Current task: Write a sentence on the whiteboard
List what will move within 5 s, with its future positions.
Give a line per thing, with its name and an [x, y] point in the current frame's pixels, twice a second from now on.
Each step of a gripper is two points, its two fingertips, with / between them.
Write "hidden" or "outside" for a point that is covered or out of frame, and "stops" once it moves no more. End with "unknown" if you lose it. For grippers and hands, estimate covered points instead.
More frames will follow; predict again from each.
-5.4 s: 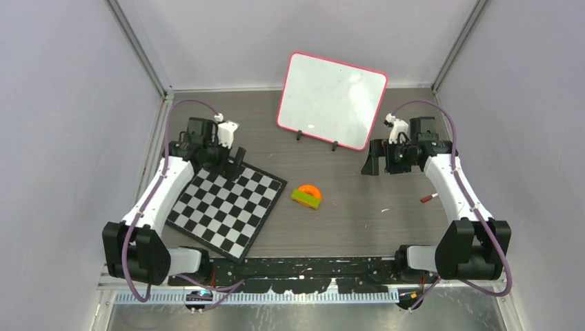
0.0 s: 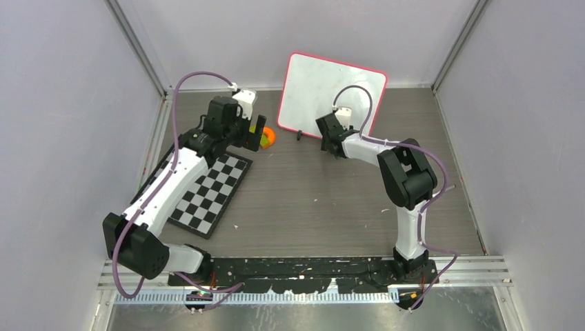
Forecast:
pink-framed whiteboard: [331, 101] [331, 97] [322, 116] [302, 143] [284, 165] [284, 174] stops
white marker: [440, 193] [440, 193] hidden hidden hidden hidden [440, 193] [440, 193] [440, 193] [440, 193] [416, 186]
red-brown marker cap: hidden hidden hidden hidden hidden hidden [426, 198] [426, 198] [426, 198] [426, 198] [402, 186]
robot's left gripper: [232, 129]/[258, 138] [231, 130]/[258, 139] [227, 133]/[255, 141] [225, 120]/[253, 125] [228, 121]/[254, 126] [229, 122]/[256, 127] [233, 125]/[258, 131] [247, 136]/[266, 148] [256, 147]/[270, 158] stops
robot's right gripper: [331, 145]/[344, 147] [339, 145]/[342, 145] [341, 160]/[344, 159] [330, 180]/[333, 179] [324, 190]/[326, 188] [326, 198]/[331, 191] [334, 197]/[348, 180] [406, 203]/[422, 189] [436, 206]/[441, 187] [437, 203]/[437, 186] [430, 196]/[430, 194]

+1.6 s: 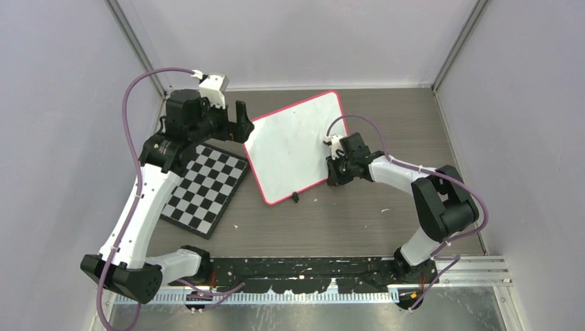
pink-framed whiteboard: [298, 147] [281, 168] [285, 175] stops
white marker: hidden hidden hidden [440, 193] [440, 193] [440, 193] [440, 193] [410, 185] [379, 177] [350, 170] [334, 175]
red-brown marker cap: hidden hidden hidden [426, 198] [426, 198] [426, 198] [426, 198] [396, 183] [365, 166] [336, 153] [320, 160]
robot's left gripper: [225, 119]/[253, 125] [228, 121]/[255, 126] [230, 123]/[256, 128] [235, 125]/[259, 133] [249, 139]/[268, 151] [256, 147]/[270, 159] [254, 149]/[269, 160] [253, 147]/[268, 159] [247, 130]/[263, 148] [281, 143]/[291, 157] [299, 158]/[306, 163]
robot's right gripper: [329, 183]/[332, 182] [324, 191]/[326, 189] [325, 202]/[334, 190] [342, 193]/[357, 176] [414, 206]/[428, 191] [437, 206]/[441, 186] [437, 202]/[437, 187] [428, 196]/[428, 194] [404, 168]/[404, 166] [342, 167]/[343, 164] [323, 169]/[324, 167]

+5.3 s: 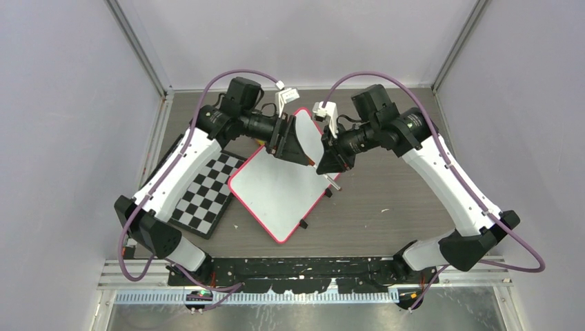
white marker: [326, 177] [326, 176] [309, 132] [307, 118] [307, 111] [308, 110] [309, 109] [324, 105] [420, 95] [427, 114] [432, 120]
red-brown marker cap: [312, 164] [311, 164] [286, 126] [283, 116] [283, 110] [284, 109] [285, 109] [285, 109] [312, 117] hidden hidden
robot's left gripper: [303, 158]/[309, 162] [309, 163]/[310, 164] [288, 128]/[289, 128] [285, 115]/[285, 116] [286, 111]/[286, 111] [287, 110]/[287, 111] [289, 111]/[289, 111] [277, 106]/[277, 106] [321, 124]/[323, 126] [347, 193]/[348, 196] [352, 192]/[353, 195]
robot's right gripper: [318, 171]/[319, 168] [314, 172]/[316, 165] [316, 124]/[324, 123] [310, 104]/[307, 108] [305, 113]/[305, 115] [303, 112]/[303, 114] [301, 113]/[302, 114] [327, 102]/[327, 103] [420, 99]/[420, 101] [423, 117]/[424, 119] [428, 120]/[429, 122]

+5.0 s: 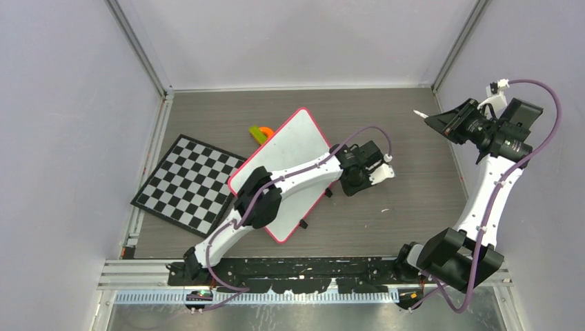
white marker: [432, 120] [435, 121] [435, 121] [407, 122] [378, 130] [361, 143] [353, 153] [346, 155] [327, 158] [304, 169] [295, 176]
robot's left gripper: [351, 192]/[352, 195] [355, 196]/[356, 199] [352, 184]/[358, 202] [304, 110]/[322, 134] [258, 136]/[274, 140] [274, 143]/[277, 144] [282, 148]/[283, 148] [283, 146]/[287, 149] [248, 137]/[261, 141] [239, 156]/[250, 158] [247, 155]/[251, 156]
robot's right gripper: [427, 120]/[429, 122] [430, 121]/[432, 123] [430, 121]/[432, 122] [412, 118]/[414, 120] [370, 134]/[372, 134] [360, 147]/[361, 147] [353, 155]/[354, 155] [348, 158]/[349, 157] [330, 156]/[331, 155] [305, 171]/[306, 169] [298, 176]/[299, 174]

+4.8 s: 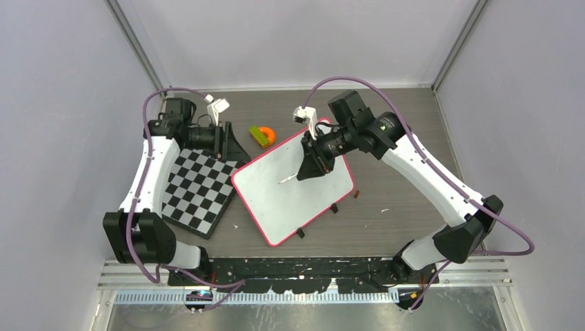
white marker: [295, 176] [294, 176] [294, 176] [296, 176] [296, 176] [286, 174] [274, 171] [263, 167] stops
red-brown marker cap: [356, 194] [356, 194] [356, 194] [356, 194] [361, 203] stops
robot's left gripper: [244, 156]/[250, 157] [251, 152]/[253, 153] [253, 148]/[261, 151] [271, 160]/[272, 160] [278, 156]/[279, 157] [248, 147]/[255, 150] [250, 154]/[255, 156] [251, 157]/[255, 158] stops
robot's right gripper: [299, 176]/[300, 174] [296, 178]/[297, 176] [296, 177]/[297, 174] [299, 177]/[300, 174] [299, 178]/[300, 175] [294, 171]/[295, 168] [275, 171]/[276, 169] [264, 170]/[265, 168] stops

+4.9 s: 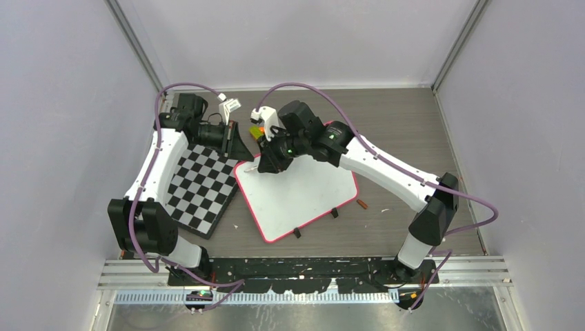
white marker: [261, 166] [264, 176] [265, 183] [262, 175] [267, 173] [268, 170] [270, 175] [272, 178] [273, 173] [273, 170] [275, 175]
robot's right gripper: [259, 170]/[261, 168] [264, 183]/[266, 181] [264, 185]/[266, 183] [261, 178]/[263, 175] [266, 175]/[268, 172] [267, 173]/[269, 171] [267, 168]/[269, 166] [273, 182]/[275, 180] [272, 175]/[274, 173] [272, 172]/[274, 170] [274, 178]/[276, 176]

